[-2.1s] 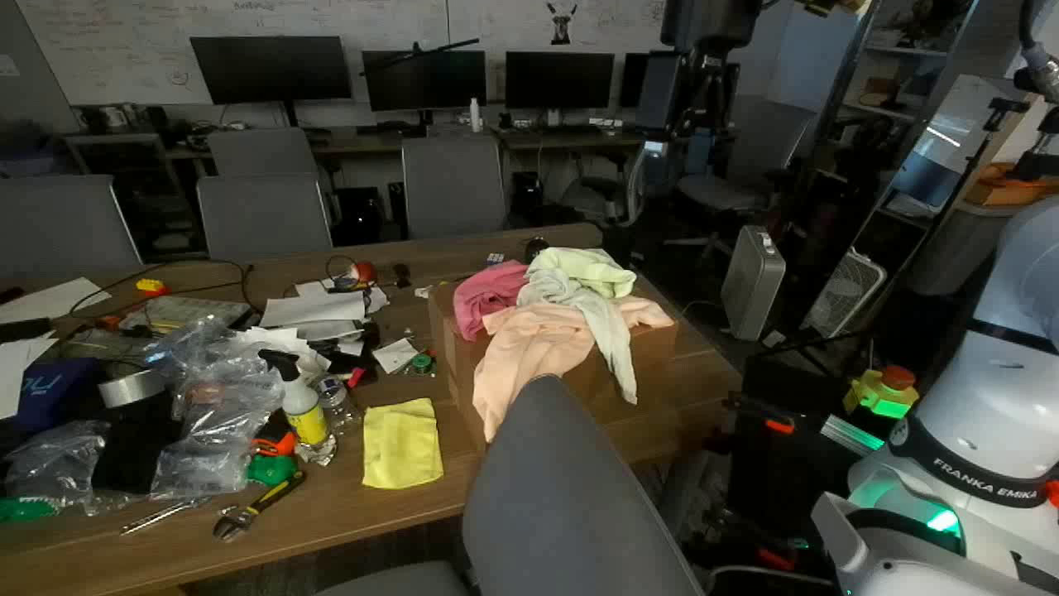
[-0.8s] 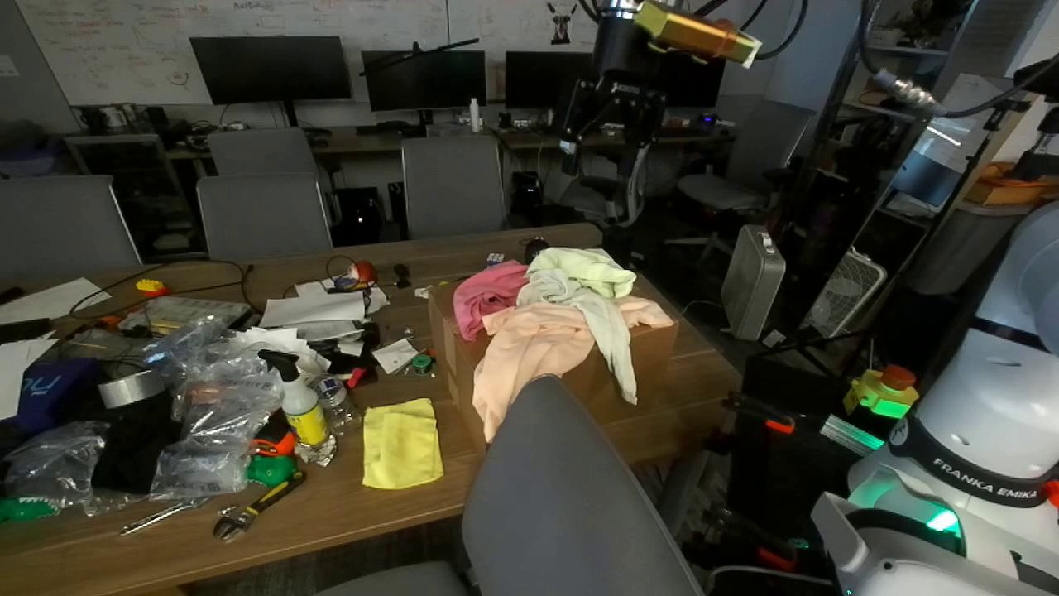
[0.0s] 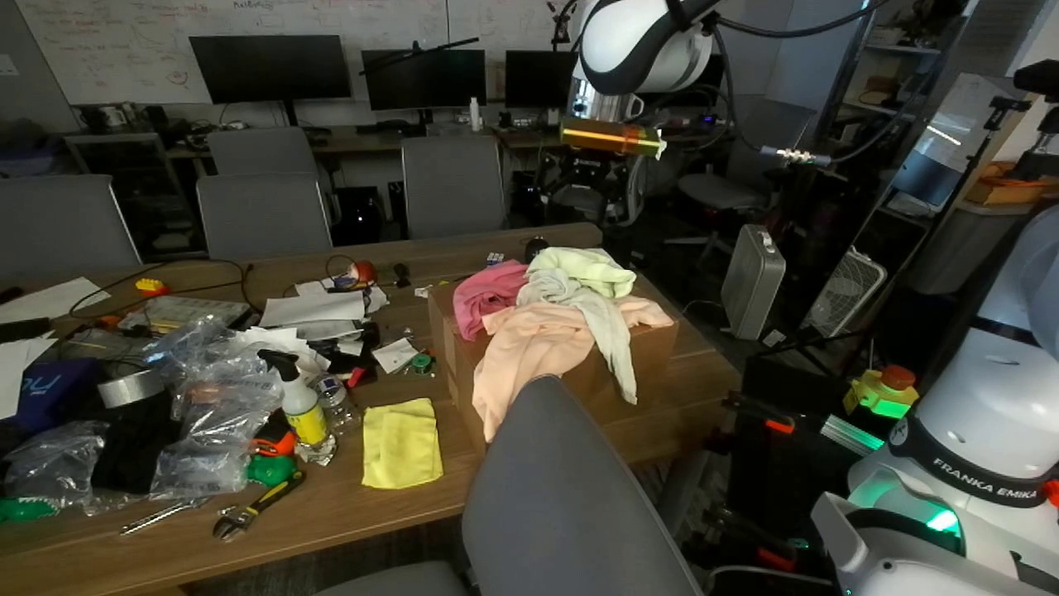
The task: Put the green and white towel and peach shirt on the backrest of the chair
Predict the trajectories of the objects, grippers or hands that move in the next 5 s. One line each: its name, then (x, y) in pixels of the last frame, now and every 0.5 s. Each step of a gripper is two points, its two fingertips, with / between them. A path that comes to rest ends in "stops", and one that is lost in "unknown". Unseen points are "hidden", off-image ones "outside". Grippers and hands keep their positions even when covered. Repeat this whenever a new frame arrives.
gripper: (598, 222)/(550, 217) (617, 245)/(574, 239) (615, 276)/(575, 267) (629, 286)/(593, 276) (633, 277)/(602, 263) (633, 270)/(606, 254) (622, 269)/(598, 252) (619, 278)/(596, 262) (616, 287)/(597, 274) (604, 283)/(599, 279) (581, 261)/(578, 258)

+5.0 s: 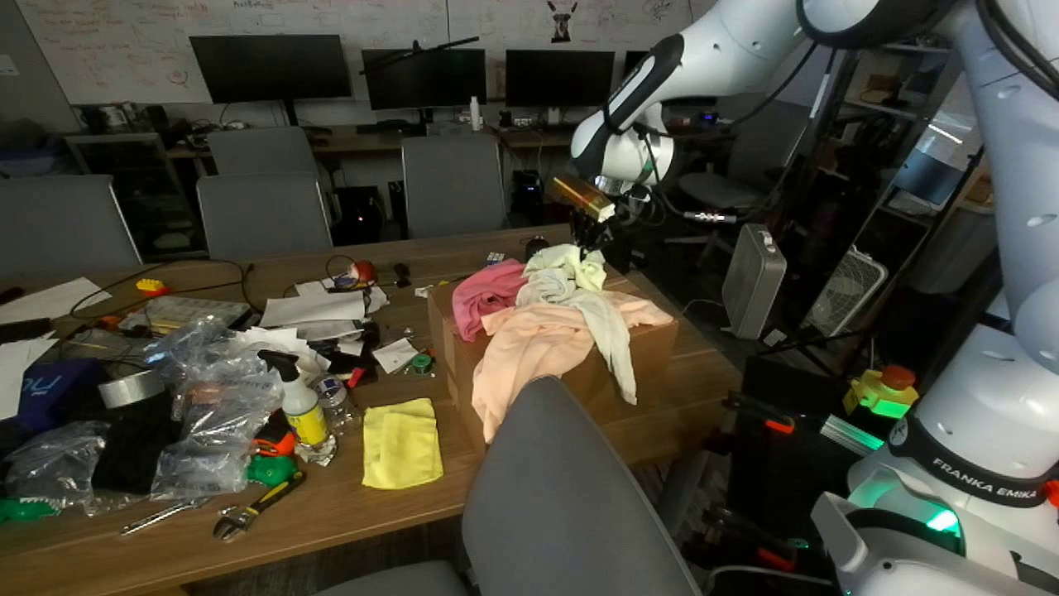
light green towel: (568, 265) (562, 241) (577, 243) (587, 294) (595, 334) (600, 369) (600, 401) (617, 426) (615, 451) (614, 464) (609, 471)
gripper: (581, 261)/(578, 258) (580, 219)/(577, 217) (600, 211)/(596, 208) (603, 252)/(597, 250) (613, 288)/(608, 290) (614, 301)/(610, 305) (616, 323)/(614, 330) (631, 345)/(630, 353) (624, 374)/(624, 382) (614, 386)/(612, 393) (602, 403)/(600, 409)

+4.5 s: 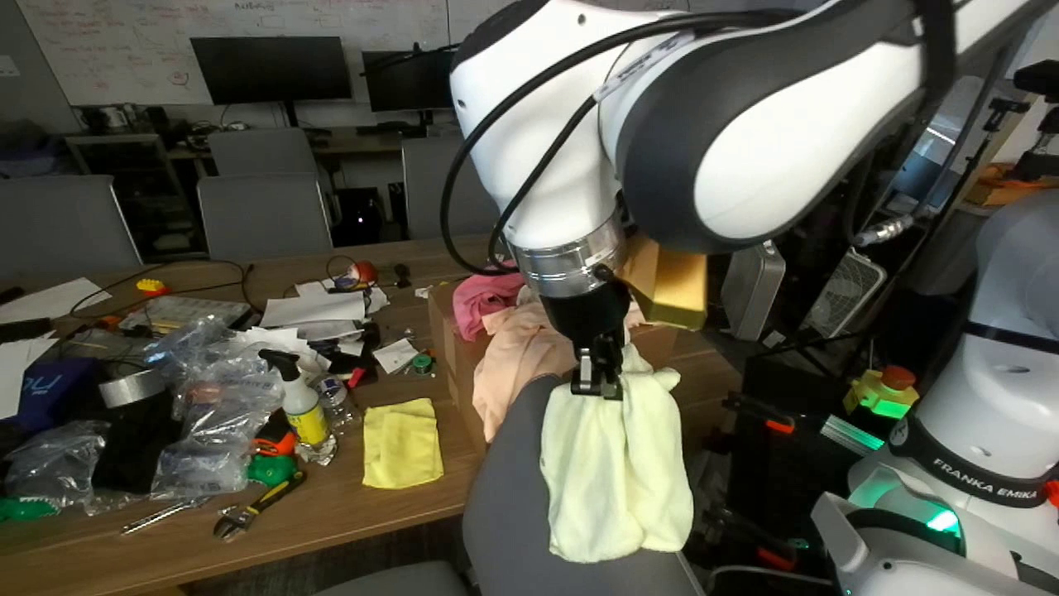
light green towel: (614, 464) (609, 470) (604, 477) (602, 474) (601, 466) (596, 457) stops
gripper: (615, 386)/(614, 392) (602, 401)/(600, 407) (599, 407)/(596, 413) (597, 395)/(594, 400) (596, 390)/(593, 395) (599, 380)/(594, 386) (609, 366)/(581, 394) (606, 342)/(563, 377) (578, 265)/(527, 275) (586, 243)/(536, 240) (598, 266)/(550, 264)

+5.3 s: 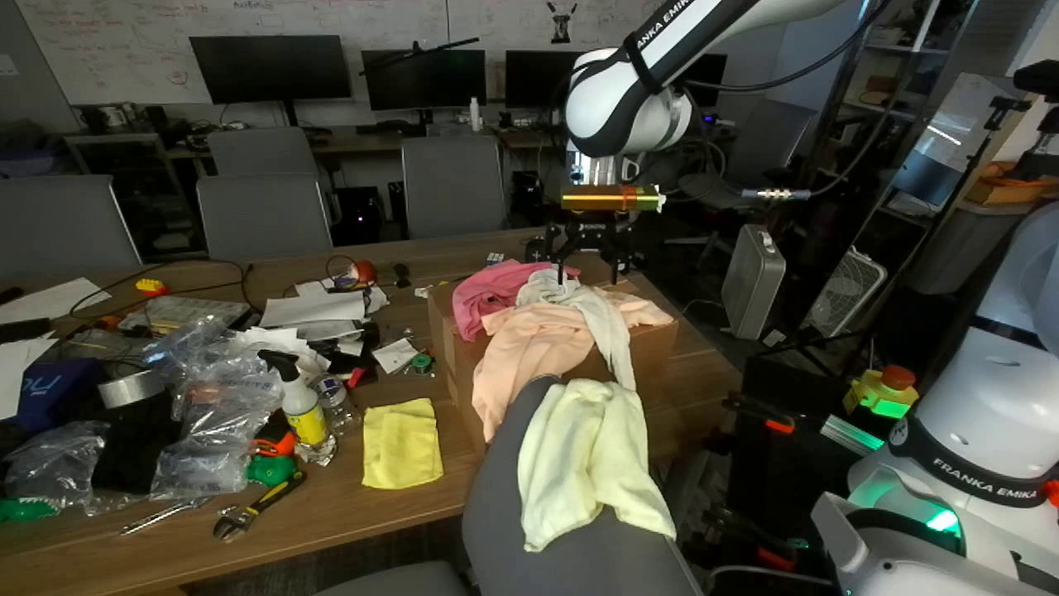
gripper: (611, 282)/(563, 283) (635, 306)/(587, 311) (649, 323)/(601, 331) (653, 347)/(606, 354) (658, 353)/(612, 359) (644, 337)/(599, 340) (641, 344)/(597, 349) (642, 343)/(599, 347) (639, 337)/(598, 341) (637, 339)/(600, 343) (622, 341)/(609, 343)

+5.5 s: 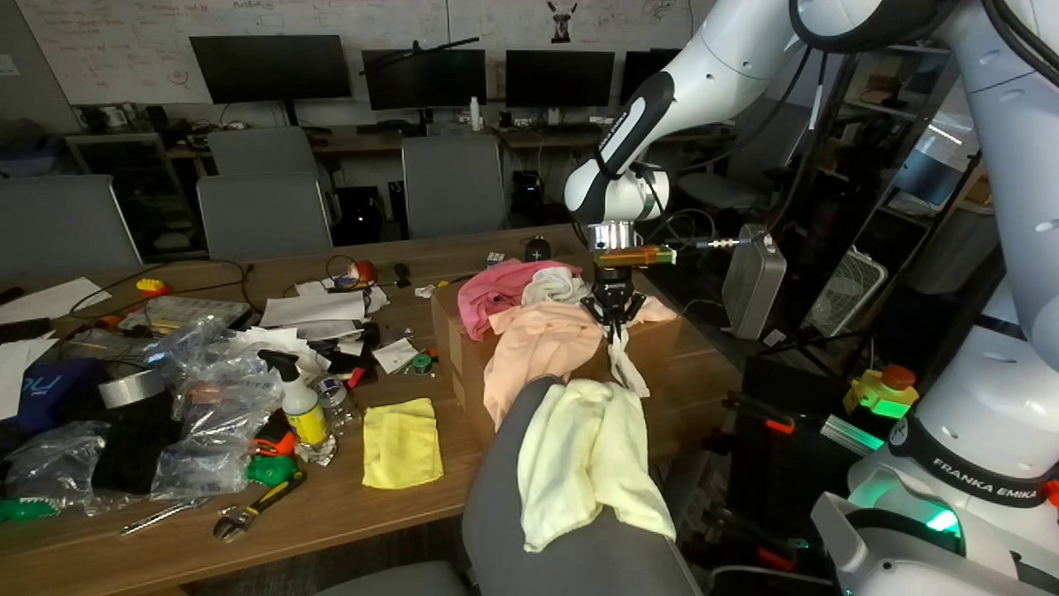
white towel: (591, 313) (589, 310) (586, 299) (595, 278) (615, 233) (659, 238) (724, 295) (727, 314) (721, 330) (719, 357) (715, 384)
gripper: (619, 343)/(615, 343) (616, 332)/(612, 333) (618, 299)/(614, 299) (623, 252)/(619, 251) (645, 191)/(641, 190) (693, 194)/(690, 193) (760, 238)/(758, 239) (783, 257)/(783, 259) (756, 267)/(758, 271) (755, 291)/(758, 296) (764, 316)/(768, 320)

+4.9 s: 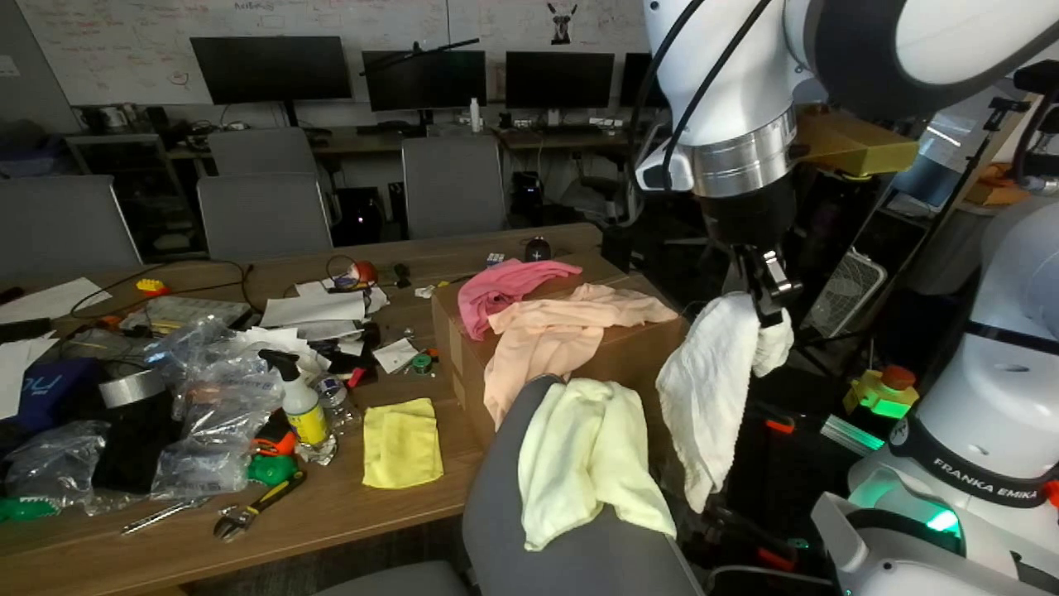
white towel: (717, 381) (704, 401) (692, 422) (674, 446) (652, 471) (635, 487) (626, 486) (601, 503) (587, 518) stops
gripper: (764, 313)/(767, 318) (759, 330)/(762, 335) (740, 364)/(744, 369) (689, 394)/(691, 399) (654, 432)/(653, 437) (630, 443)/(629, 449) (616, 428)/(614, 433) (615, 404)/(604, 438) (614, 374)/(596, 438) (598, 306)/(563, 346) (620, 250)/(574, 262)

